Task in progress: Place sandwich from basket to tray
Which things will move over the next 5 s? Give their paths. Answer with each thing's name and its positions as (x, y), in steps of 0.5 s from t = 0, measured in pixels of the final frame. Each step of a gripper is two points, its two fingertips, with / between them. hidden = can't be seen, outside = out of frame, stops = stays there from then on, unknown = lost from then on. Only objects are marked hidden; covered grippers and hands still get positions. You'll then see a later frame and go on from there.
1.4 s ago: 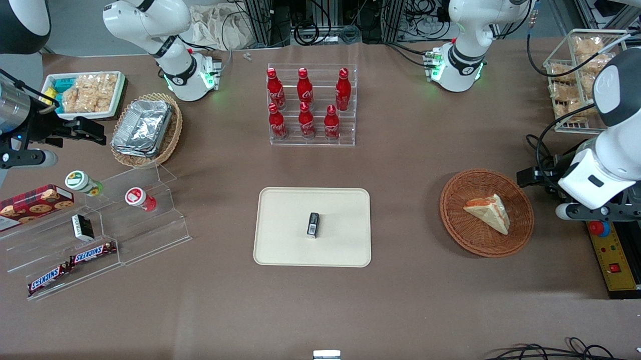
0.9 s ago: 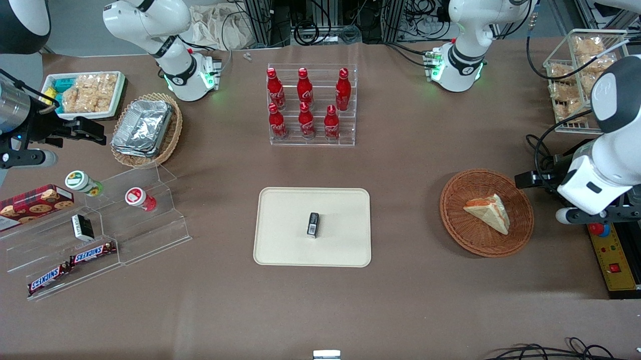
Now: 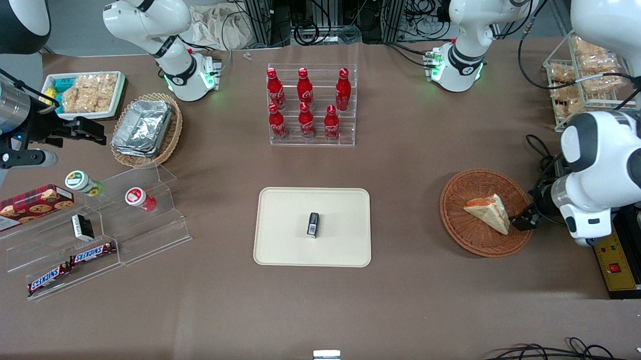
triangular sandwich: (489, 213) (489, 213) (489, 213) (489, 213) (489, 213) (489, 213) (489, 213) (489, 213) (493, 216) (500, 221) (453, 225)
gripper: (518, 225)/(535, 200) (505, 232)/(514, 206) (496, 227)/(504, 202) (495, 225)/(502, 200) (511, 227)/(519, 200) (519, 216)/(536, 190) (492, 218)/(504, 196) (490, 214)/(500, 194) (493, 214)/(498, 205) (503, 219)/(507, 214) (460, 219)/(467, 216)

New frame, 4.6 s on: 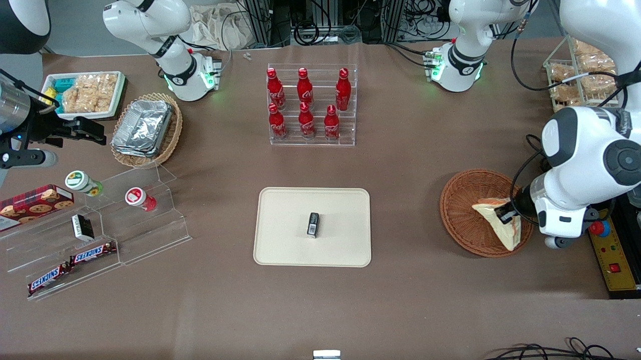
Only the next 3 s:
triangular sandwich: (502, 222) (437, 226) (382, 237) hidden hidden (359, 239) (359, 239)
gripper: (501, 218)/(506, 214) (441, 221)/(447, 219) (385, 231)/(391, 230) (360, 233)/(365, 233) (353, 236)/(368, 234) (366, 239)/(397, 231) (449, 213)/(483, 204)

